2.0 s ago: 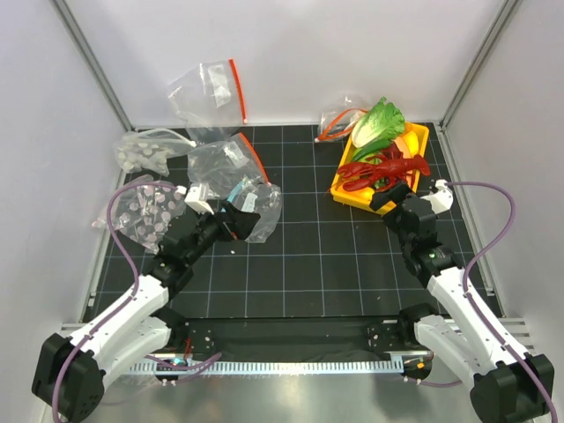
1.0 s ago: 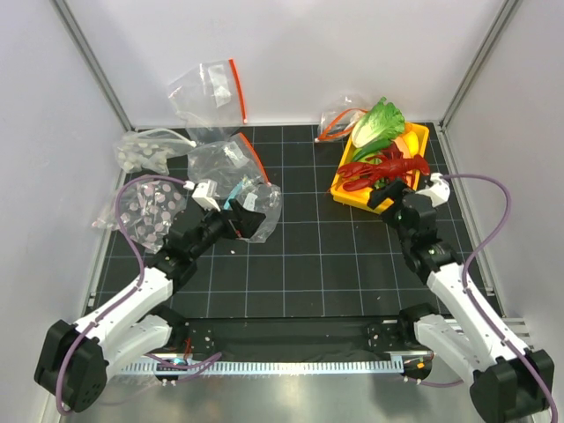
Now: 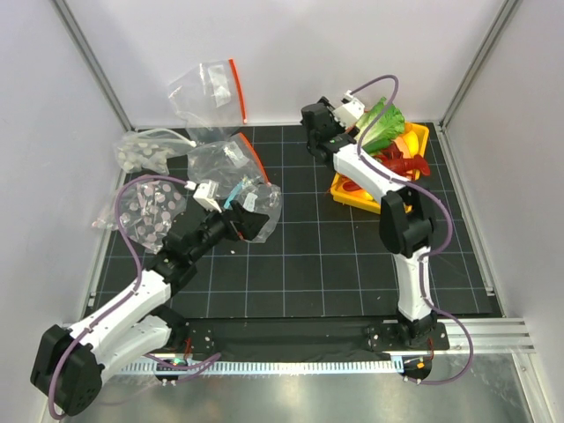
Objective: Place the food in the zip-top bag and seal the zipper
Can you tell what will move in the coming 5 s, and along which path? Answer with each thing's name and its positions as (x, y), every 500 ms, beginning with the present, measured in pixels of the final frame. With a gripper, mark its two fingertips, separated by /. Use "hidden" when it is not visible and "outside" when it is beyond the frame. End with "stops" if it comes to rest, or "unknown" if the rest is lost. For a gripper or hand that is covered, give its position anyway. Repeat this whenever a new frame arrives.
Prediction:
clear zip bag with orange zipper: (342, 120) (342, 120) (342, 120) (342, 120) (329, 114) (300, 102) (265, 130) (254, 177) (253, 203) (259, 217) (259, 219)
robot's left gripper: (246, 212)/(267, 215) (246, 213)/(267, 214) (231, 210)/(252, 209) (233, 212)/(254, 210) (233, 212)/(254, 210) (231, 214)/(252, 211) (225, 214)/(248, 210) (222, 212)/(247, 208) (224, 213)/(250, 209) (236, 212)/(236, 212) (237, 212)/(237, 212)
robot's right gripper: (315, 119)/(336, 137) (313, 117)/(333, 135) (326, 123)/(344, 142) (330, 127)/(342, 141) (327, 134)/(327, 134) (288, 115)/(288, 115) (271, 146)/(271, 146) (278, 200)/(278, 200) (270, 224)/(270, 224) (275, 233)/(290, 225) (283, 227)/(299, 222)

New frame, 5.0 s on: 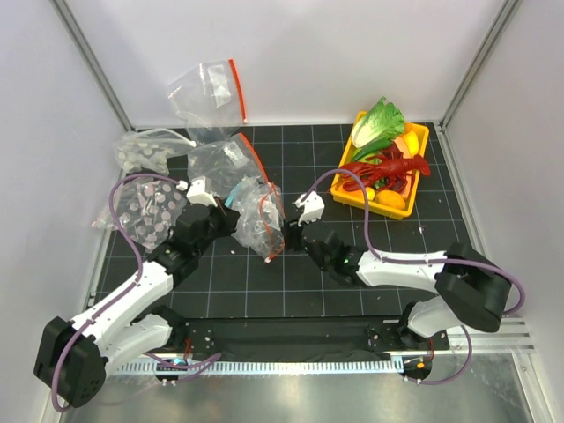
clear zip bag with orange zipper: (259, 219) (260, 219) (258, 220) (258, 222) (257, 225) (258, 226) (260, 228) (266, 229) (270, 226) (275, 223) (274, 222)
clear zip bag with blue zipper: (253, 210) (253, 210) (253, 210) (252, 210) (251, 210) (249, 210) (250, 211) (254, 211) (259, 211) stops
robot's left gripper: (237, 212)/(237, 212) (236, 212)/(236, 211) (229, 211)/(229, 211) (217, 216)/(228, 211) (220, 211)/(244, 209) (242, 213)/(268, 216) (257, 217)/(258, 217) (266, 216)/(267, 216) (269, 219)/(269, 219) (260, 219)/(261, 219) (262, 220)/(262, 221)
robot's right gripper: (283, 227)/(299, 222) (286, 220)/(295, 218) (290, 221)/(290, 221) (296, 221)/(296, 221) (290, 223)/(290, 223) (290, 223)/(290, 223) (290, 222)/(290, 222) (277, 224)/(302, 218) (297, 214)/(311, 214) (310, 213)/(327, 215) (284, 222)/(312, 215)

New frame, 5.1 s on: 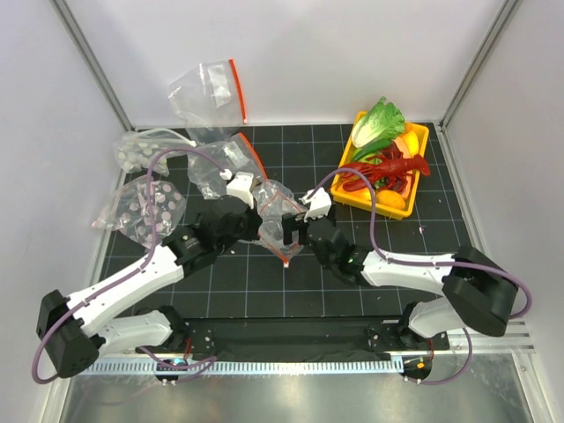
clear zip bag with orange zipper: (273, 222) (276, 231) (277, 229) (279, 224) (271, 217) (259, 210) (259, 203) (262, 206) stops
robot's left gripper: (260, 219)/(261, 219) (261, 220)/(262, 220) (259, 220)/(272, 224) (264, 222)/(265, 223) (253, 214)/(254, 214) (244, 209)/(245, 210) (245, 200)/(246, 200) (251, 202)/(252, 202) stops
robot's right gripper: (284, 221)/(312, 212) (270, 215)/(296, 199) (288, 204)/(289, 203) (292, 202)/(297, 200) (286, 202)/(313, 195) (284, 201)/(311, 191) (346, 129)/(370, 145) (357, 133)/(371, 153) (362, 129)/(371, 149) (373, 145)/(375, 150) (373, 143)/(376, 150)

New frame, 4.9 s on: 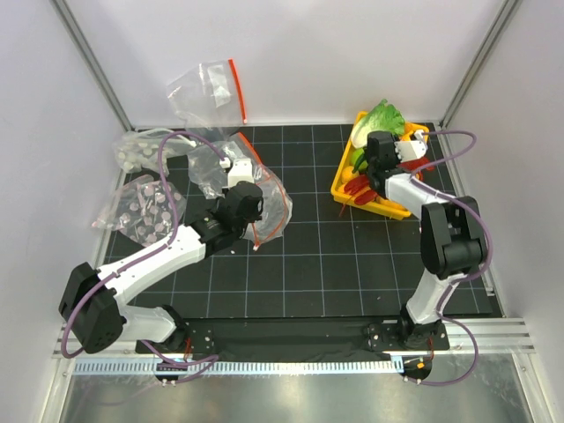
clear zip bag with orange zipper: (263, 205) (263, 204) (264, 208) (265, 213) (267, 217) (266, 218) (263, 219) stops
green chili pepper: (366, 154) (354, 152) (288, 188) (280, 194) (273, 199) (270, 220) (275, 222) (274, 227) hidden (277, 233) (273, 233)
robot's left gripper: (251, 202)/(251, 202) (251, 201)/(251, 201) (255, 203)/(255, 203) (266, 209)/(266, 209) (265, 206)/(265, 206) (263, 206)/(263, 206) (258, 209)/(259, 209) stops
robot's right gripper: (374, 146)/(377, 152) (354, 143)/(359, 148) (286, 192)/(291, 189) (270, 202)/(275, 198) (268, 206)/(275, 199) (269, 209)/(281, 197) (278, 203)/(291, 197) (278, 210)/(287, 205) (272, 221)/(285, 212) (274, 226)/(287, 217) (279, 234)/(292, 225)

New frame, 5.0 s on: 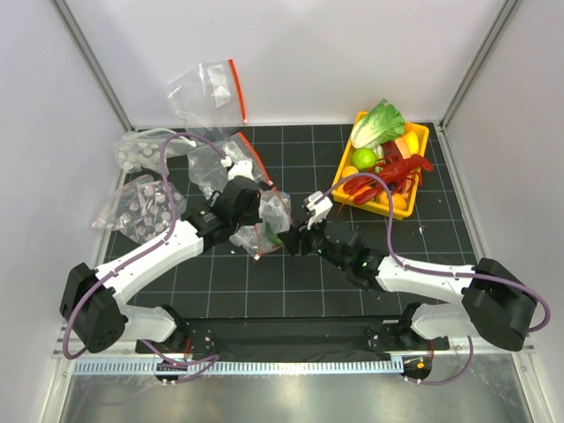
green chili pepper: (273, 234) (270, 228) (270, 227) (277, 222) (280, 224) (280, 224) (281, 226) (281, 227) (280, 229) (280, 229) hidden
green lettuce head: (378, 125) (378, 125) (378, 125) (378, 125) (378, 125) (378, 125) (377, 121) (366, 115) (334, 131) (304, 174) (288, 190)
robot's left gripper: (255, 209)/(255, 209) (255, 209)/(255, 209) (257, 210)/(257, 210) (253, 209)/(253, 209) (255, 210)/(255, 210) (255, 210)/(255, 210) (256, 212)/(256, 211) (256, 212)/(257, 212) (266, 212)/(266, 211) (269, 213)/(269, 213) (270, 216)/(270, 216)
robot's right gripper: (279, 234)/(292, 225) (272, 245)/(285, 234) (275, 236)/(288, 227) (325, 157)/(354, 164) (361, 114)/(382, 133) (361, 119)/(380, 137) (372, 129)/(376, 133) (374, 108)/(379, 113) (322, 148)/(328, 150) (310, 197)/(316, 196) (282, 218)/(289, 215)

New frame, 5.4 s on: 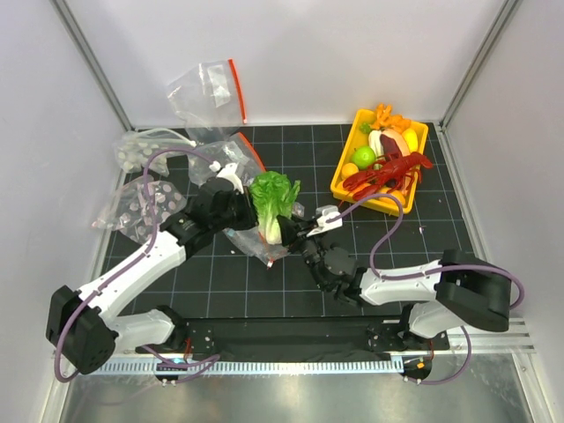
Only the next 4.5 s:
clear zip bag with orange zipper: (262, 230) (247, 234) (238, 243) (250, 247) (262, 238) (272, 228) (282, 220) (274, 224) stops
green lettuce head: (273, 204) (260, 208) (260, 223) (274, 233) (288, 230) (296, 212) (306, 198) (292, 209) (284, 210) (288, 215)
clear zip bag with blue zipper: (271, 219) (269, 219) (269, 219) (269, 219) (269, 218) (271, 211) (270, 208) (264, 207) stops
robot's left gripper: (265, 216)/(265, 216) (249, 217)/(249, 217) (255, 218)/(256, 218) (264, 219)/(264, 219) (286, 214)/(286, 214) (291, 212)/(291, 212) (297, 214)/(297, 214) (278, 218)/(278, 218) (273, 220)/(273, 220) (271, 219)/(271, 219)
robot's right gripper: (280, 215)/(287, 213) (266, 213)/(273, 212) (263, 229)/(270, 227) (278, 242)/(284, 239) (288, 240)/(295, 237) (298, 221)/(306, 220) (306, 211)/(314, 210) (289, 222)/(297, 221) (272, 231)/(295, 223) (279, 221)/(305, 213)

